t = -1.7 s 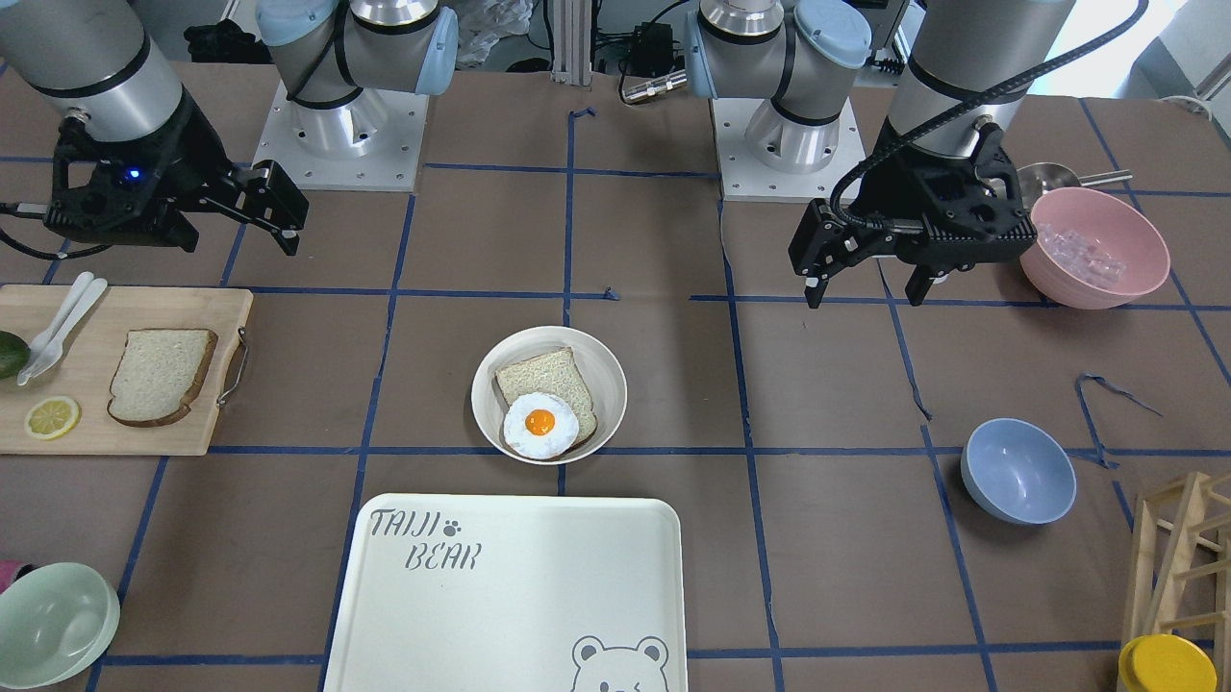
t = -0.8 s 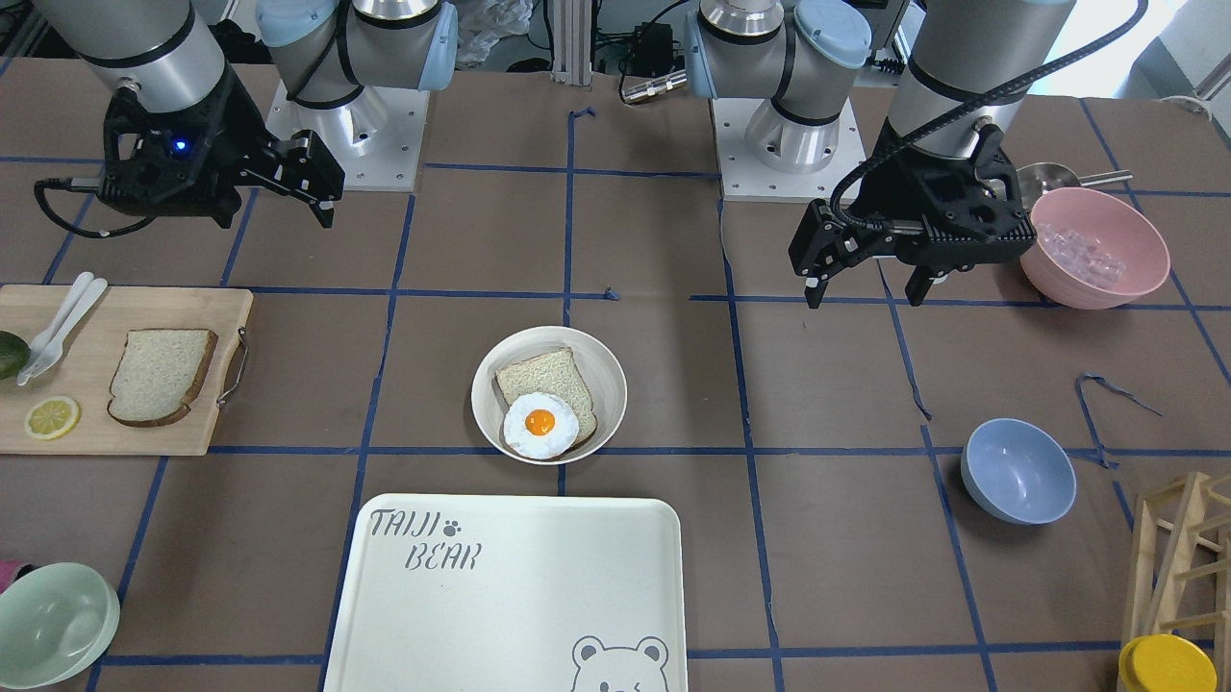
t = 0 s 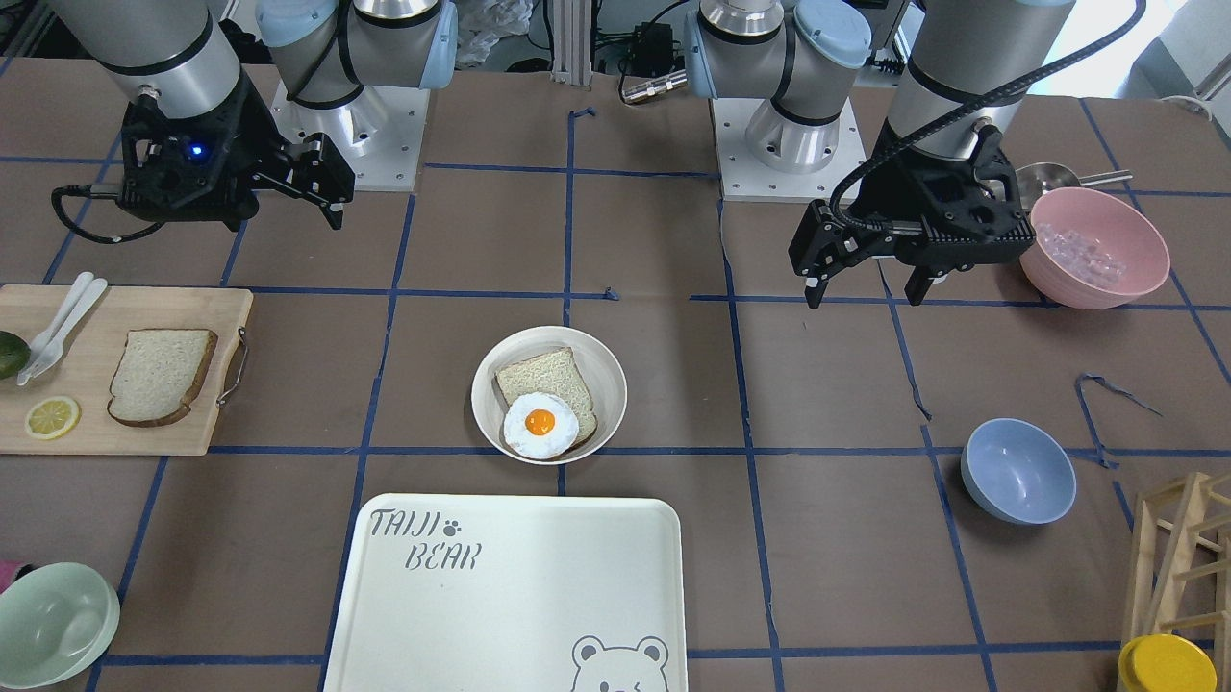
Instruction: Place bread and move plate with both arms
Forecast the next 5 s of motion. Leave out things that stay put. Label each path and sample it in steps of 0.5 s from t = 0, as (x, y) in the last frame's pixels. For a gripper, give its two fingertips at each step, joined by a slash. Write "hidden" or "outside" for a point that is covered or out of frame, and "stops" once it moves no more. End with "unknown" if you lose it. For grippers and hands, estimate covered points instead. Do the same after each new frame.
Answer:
robot's right gripper: (336, 222)/(244, 224) (339, 225)/(247, 227) (338, 225)/(247, 228) (292, 248)/(202, 243) (217, 310)/(144, 286) (224, 379)/(162, 349) (205, 403)/(159, 378) (204, 414)/(162, 389) (188, 411)/(154, 389) (191, 413)/(159, 392) (183, 401)/(175, 396)

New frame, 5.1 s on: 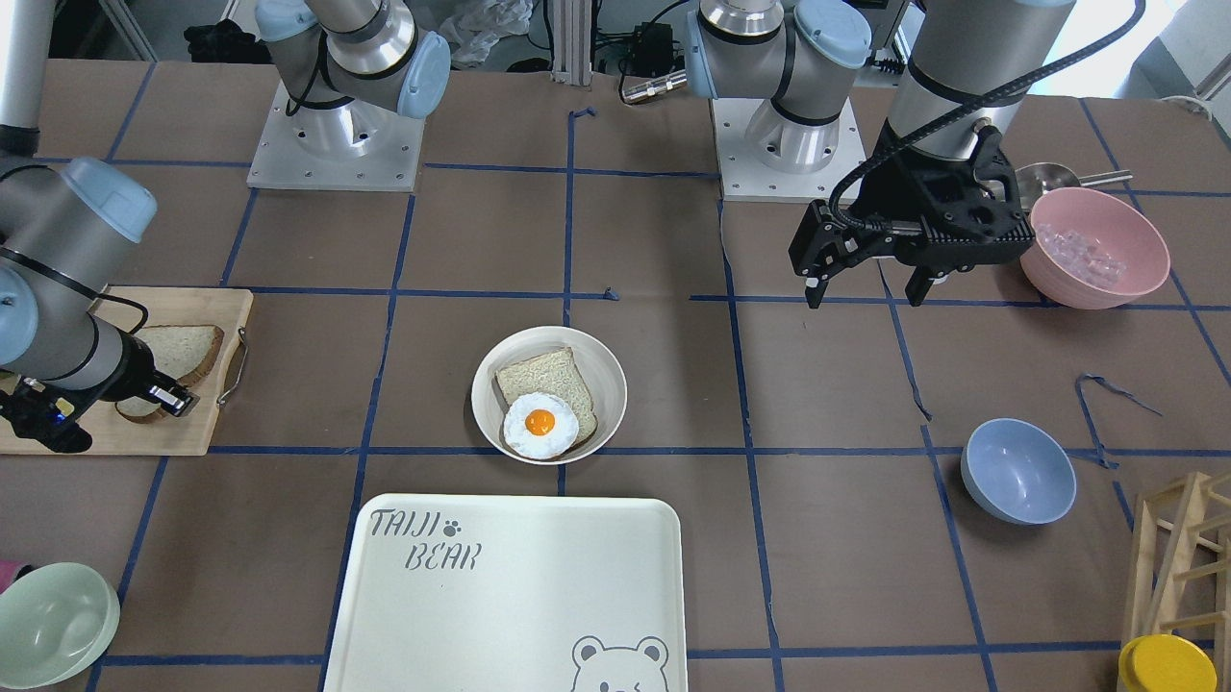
bread slice with brown crust: (167, 369) (157, 360) (172, 352) (250, 349) (370, 356) (490, 363) (530, 372) (539, 382) (546, 395) (543, 417) (542, 418)
robot's right gripper: (184, 398)/(177, 393) (164, 380)/(156, 375) (134, 363)/(125, 358) (242, 357)/(233, 351) (394, 349)/(385, 344) (488, 358)/(479, 354) (516, 362)/(507, 358) (520, 367)/(511, 363) (535, 399)/(522, 394) (567, 411)/(510, 389) (558, 406)/(486, 378)

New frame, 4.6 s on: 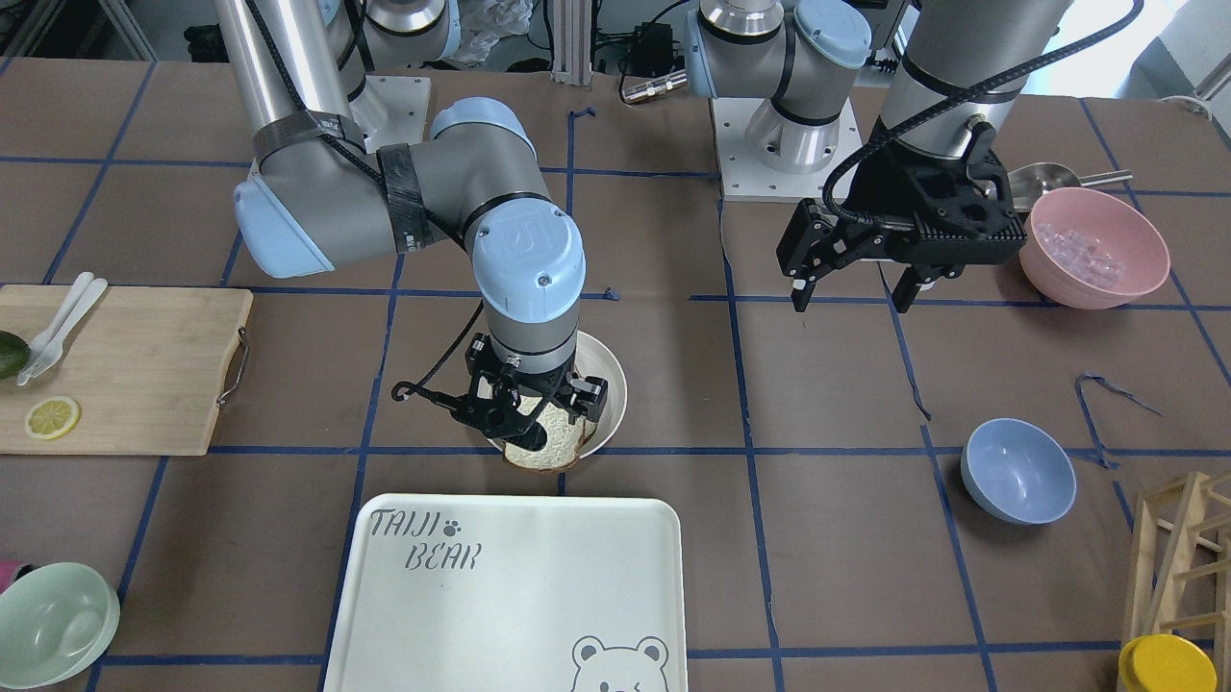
round white plate: (548, 394) (548, 394) (548, 394) (548, 394) (548, 394) (548, 394) (548, 394) (548, 394) (547, 394) (546, 397) (541, 419)
bread slice topped with egg: (546, 394) (546, 394) (546, 394) (546, 394) (546, 394) (546, 394) (546, 394) (546, 395) (545, 395) (544, 398) (539, 421)
robot's left gripper: (892, 303)/(801, 303) (892, 302)/(802, 302) (878, 306)/(789, 306) (797, 321)/(718, 313) (729, 348)/(659, 345) (677, 361)/(615, 360) (663, 372)/(605, 372) (650, 372)/(600, 374) (629, 376)/(603, 377) (616, 381)/(613, 381) (614, 396)/(612, 396)
robot's right gripper: (569, 411)/(510, 388) (547, 404)/(472, 377) (443, 377)/(356, 365) (376, 352)/(280, 349) (370, 322)/(272, 321) (342, 285)/(245, 280) (340, 258)/(244, 252) stops

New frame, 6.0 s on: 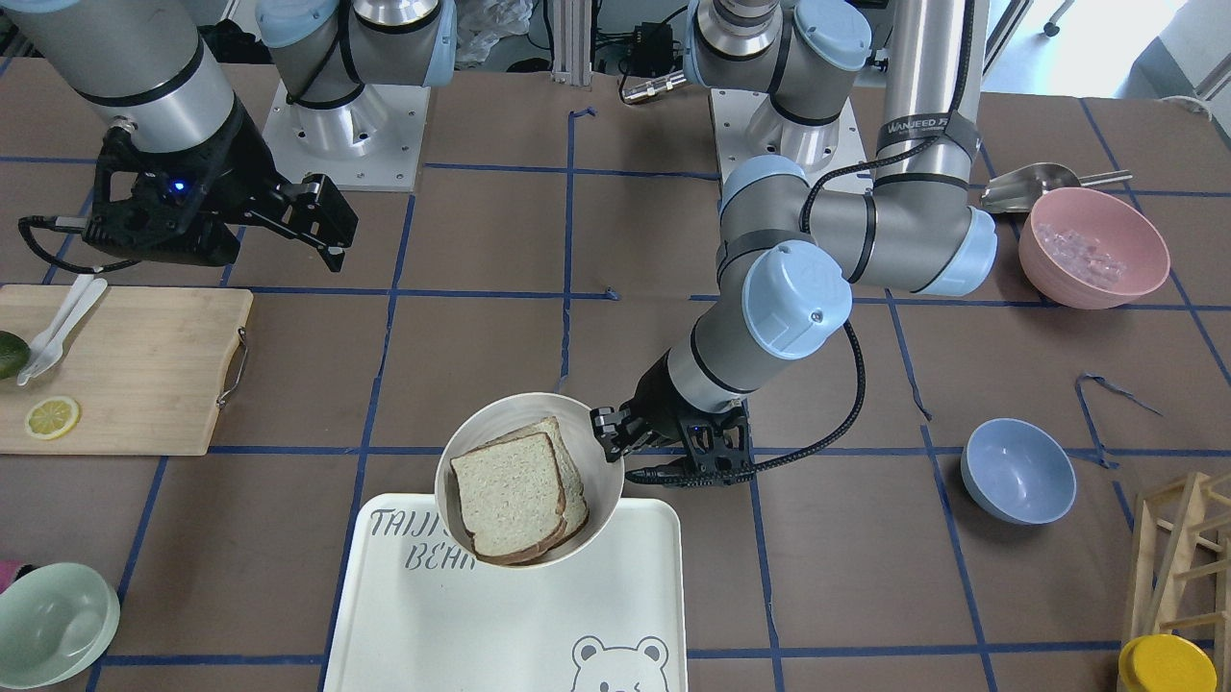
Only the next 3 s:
bread slice with brown crust: (510, 496) (489, 607) (485, 622) stops
round white plate: (529, 479) (513, 591) (508, 606) stops
bread slice topped with egg: (525, 479) (508, 588) (503, 603) stops
robot's left gripper: (611, 467)/(608, 467) (599, 560)/(596, 560) (589, 581)/(586, 581) (597, 578)/(574, 582) (654, 548)/(588, 551) (768, 436)/(683, 428) (831, 287)/(740, 278)

